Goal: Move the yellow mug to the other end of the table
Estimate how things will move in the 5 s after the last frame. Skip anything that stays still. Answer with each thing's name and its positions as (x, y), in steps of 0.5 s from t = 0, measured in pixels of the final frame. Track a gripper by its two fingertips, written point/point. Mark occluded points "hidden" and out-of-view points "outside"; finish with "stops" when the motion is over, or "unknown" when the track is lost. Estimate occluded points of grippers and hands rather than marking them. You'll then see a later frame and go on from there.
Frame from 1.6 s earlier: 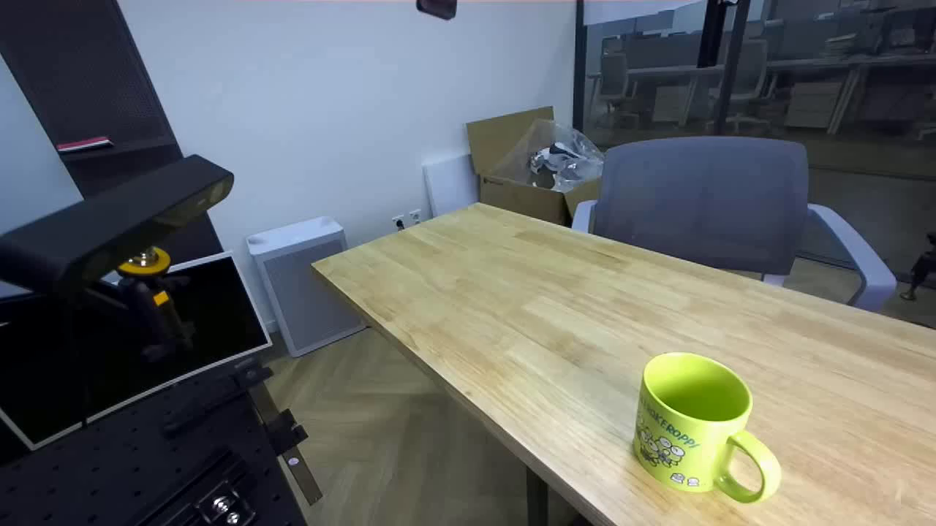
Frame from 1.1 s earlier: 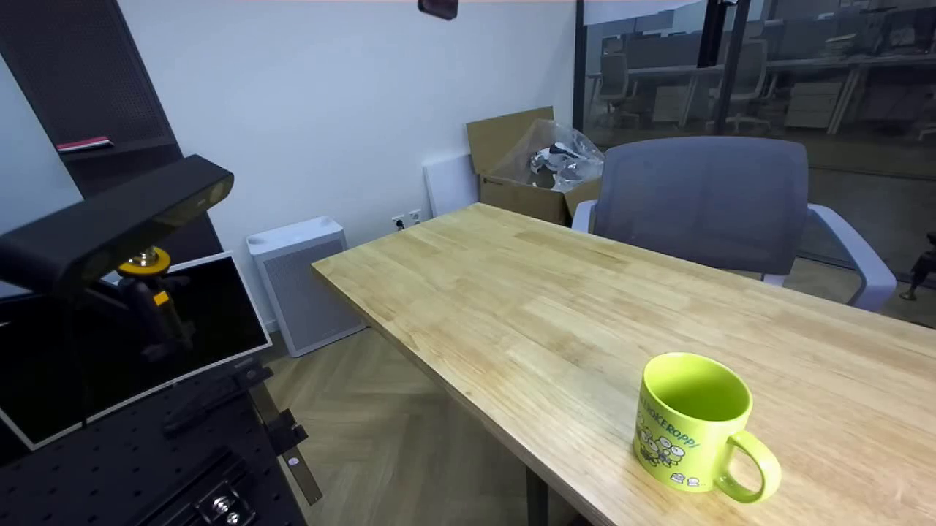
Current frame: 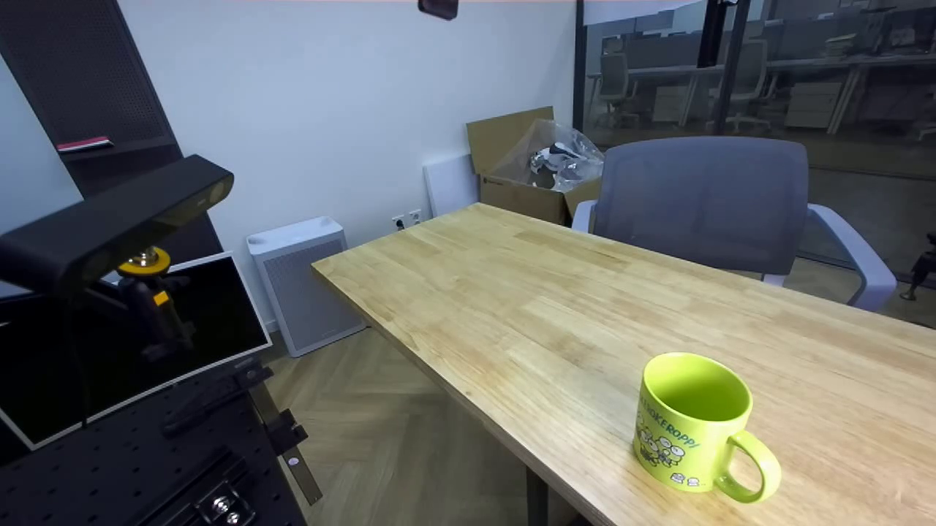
gripper: outside/(445, 5) outside/(523, 22) (749, 112)/(623, 114) (779, 196)/(665, 184) (721, 198)/(635, 190) (691, 203)/(616, 195) (684, 236)/(608, 223) (670, 255)/(591, 238) (672, 294)/(592, 267) (702, 321)/(616, 284) (707, 333)/(621, 294)

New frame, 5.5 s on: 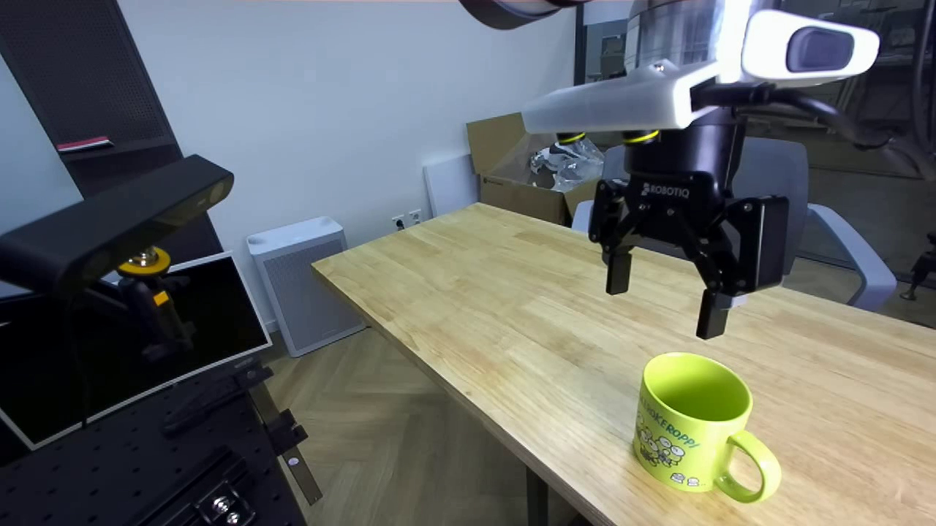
gripper: (707, 333)/(621, 294) (699, 359)/(616, 315) (677, 398)/(602, 347) (648, 425)/(575, 370) (641, 438)/(562, 381) (682, 413)/(597, 363) (688, 427)/(604, 376) (691, 438)/(604, 387) (681, 426)/(596, 380) (682, 436)/(594, 390) (684, 443)/(597, 400)

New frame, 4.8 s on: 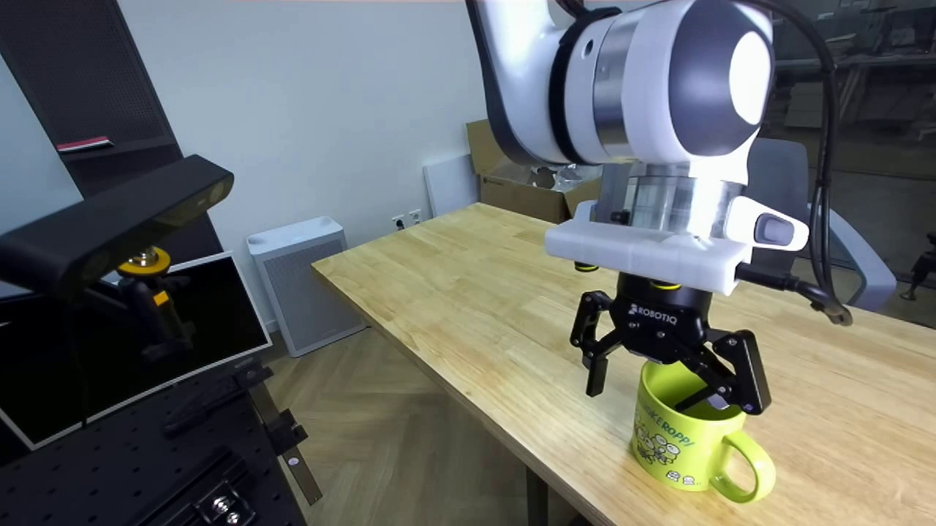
yellow-green cartoon mug: (696, 424) (696, 424) (695, 424) (693, 434) (698, 409) (703, 370) (700, 353) (704, 357) (720, 357) (744, 346) (759, 336)
gripper: (685, 441)/(597, 396) (680, 442)/(597, 401) (656, 441)/(615, 421) (645, 430)/(636, 425) (651, 407)/(643, 403) (660, 370)/(651, 366) (655, 353)/(647, 349) (662, 360)/(654, 357) (682, 364)/(674, 361) (702, 352)/(695, 349) (717, 340)/(709, 338)

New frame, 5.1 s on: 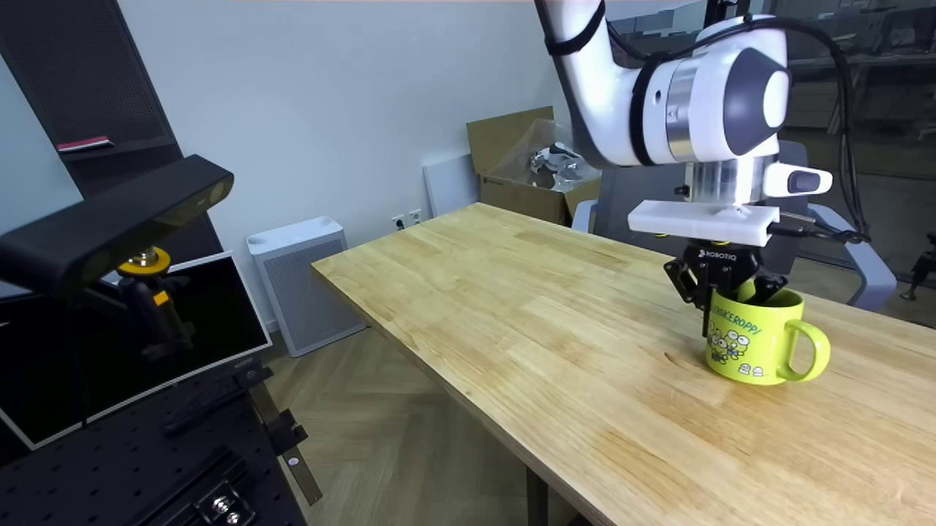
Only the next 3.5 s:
yellow-green cartoon mug: (760, 335) (756, 329) (751, 324) stops
gripper: (718, 339)/(710, 337) (720, 334)/(713, 332) (720, 328)/(713, 325) (711, 324)/(694, 317) (728, 332)/(678, 311) (756, 293)/(688, 276) (771, 253)/(697, 244) (753, 256)/(677, 248)

